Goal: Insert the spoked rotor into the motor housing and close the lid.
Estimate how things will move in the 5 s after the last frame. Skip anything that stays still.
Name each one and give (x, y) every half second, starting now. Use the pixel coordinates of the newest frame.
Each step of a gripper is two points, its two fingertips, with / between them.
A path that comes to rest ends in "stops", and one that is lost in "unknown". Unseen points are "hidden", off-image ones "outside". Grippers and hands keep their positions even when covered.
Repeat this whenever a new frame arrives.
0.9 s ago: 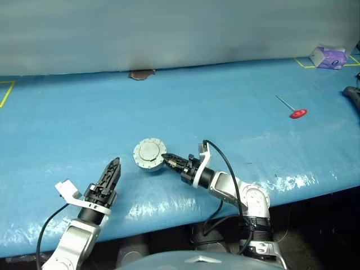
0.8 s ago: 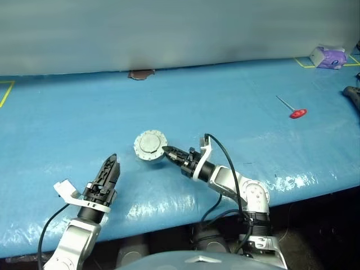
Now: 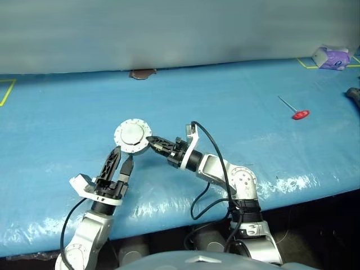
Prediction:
round grey motor housing: (133, 137) (123, 156) (120, 155) (115, 143) (109, 131) (107, 120) (101, 123) (92, 132) (93, 133) (97, 130) (97, 130)
left gripper: (119, 146)/(132, 155) (125, 141)/(127, 157) (127, 144)/(126, 156) (122, 133)/(121, 145) (116, 121)/(115, 133) (114, 112)/(112, 123) (107, 115)/(105, 127) (96, 130)/(94, 140) (95, 138)/(92, 146) (119, 155)/(94, 147) (123, 150)/(96, 143)
right gripper: (146, 138)/(148, 144) (137, 156)/(140, 161) (134, 156)/(138, 161) (147, 157)/(156, 158) (155, 157)/(171, 151) (156, 162)/(174, 151) (156, 164)/(174, 151) (154, 166)/(172, 153) (154, 169)/(170, 155) (170, 161)/(188, 148) (178, 154)/(197, 143)

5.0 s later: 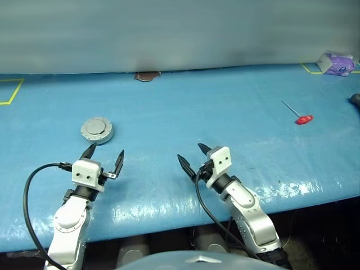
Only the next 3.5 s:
left gripper: (123, 150)/(96, 143) (123, 149)/(96, 142) (127, 155)/(102, 147) (124, 155)/(100, 147) (125, 154)/(100, 146) (126, 152)/(100, 143) (126, 149)/(100, 141) (127, 147)/(101, 139)

